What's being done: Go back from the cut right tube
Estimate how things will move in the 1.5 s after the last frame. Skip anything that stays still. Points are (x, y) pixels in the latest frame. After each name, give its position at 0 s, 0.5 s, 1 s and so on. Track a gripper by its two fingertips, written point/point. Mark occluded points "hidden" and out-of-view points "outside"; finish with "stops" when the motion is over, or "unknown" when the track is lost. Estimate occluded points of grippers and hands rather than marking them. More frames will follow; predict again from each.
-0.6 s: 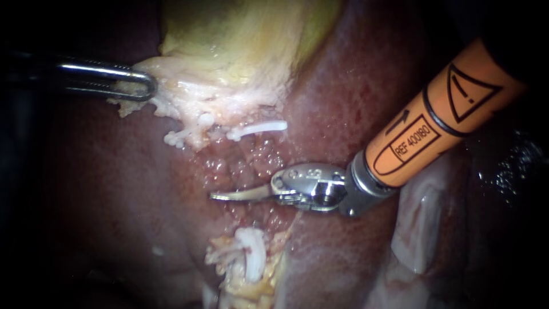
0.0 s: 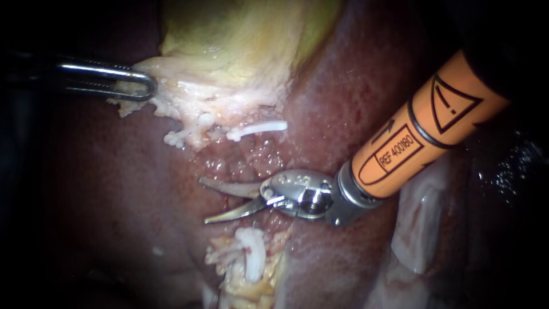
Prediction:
left gripper: (155, 83)/(154, 91) (155, 83)/(154, 91) (155, 83)/(154, 91) (171, 98)/(168, 106)
right gripper: (199, 179)/(204, 221) (258, 183)/(266, 230) (325, 171)/(335, 220) (350, 159)/(356, 208)

